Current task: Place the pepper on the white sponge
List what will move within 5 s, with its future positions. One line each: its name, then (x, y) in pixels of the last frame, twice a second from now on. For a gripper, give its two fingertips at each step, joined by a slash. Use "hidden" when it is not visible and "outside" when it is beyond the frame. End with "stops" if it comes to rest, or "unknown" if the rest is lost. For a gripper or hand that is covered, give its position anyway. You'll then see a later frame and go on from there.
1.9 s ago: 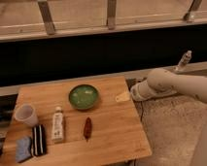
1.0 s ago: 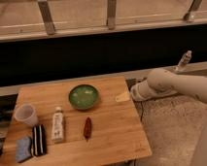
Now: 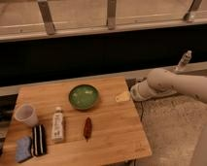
robot's right gripper: (113, 101)/(131, 96) (111, 101)/(128, 95) (94, 106)/(110, 95) (92, 108)/(107, 96) (88, 117)/(103, 105) (85, 122)/(99, 110) (81, 123)/(95, 110) (81, 126)/(96, 114) (81, 129)/(96, 117) (81, 131)/(93, 121) (86, 127)/(89, 125)

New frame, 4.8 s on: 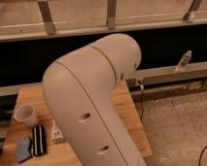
dark red pepper: hidden hidden (92, 121) (86, 120) (76, 119) (66, 118) (56, 120) (49, 122) (43, 124) (34, 127) (27, 133)
robot's right gripper: (84, 129)/(90, 124) (88, 124)/(89, 124) (88, 120)/(89, 119) (85, 116)/(86, 115) (75, 113)/(76, 112) (61, 117)/(61, 116) (42, 123)/(43, 122) (43, 123)/(43, 122) (41, 124)/(42, 123) (26, 130)/(27, 128) (19, 137)/(20, 135)

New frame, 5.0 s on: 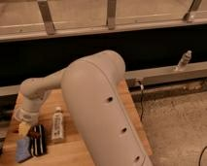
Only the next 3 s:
dark red pepper: (27, 133) (25, 137) (23, 140) (22, 143) (23, 144) (21, 150) (21, 149)
robot's right gripper: (19, 137)/(20, 135) (13, 144)/(13, 143) (12, 148)/(12, 147) (13, 154)/(17, 145) (12, 158)/(20, 140) (11, 158)/(19, 141) (9, 153)/(18, 132)

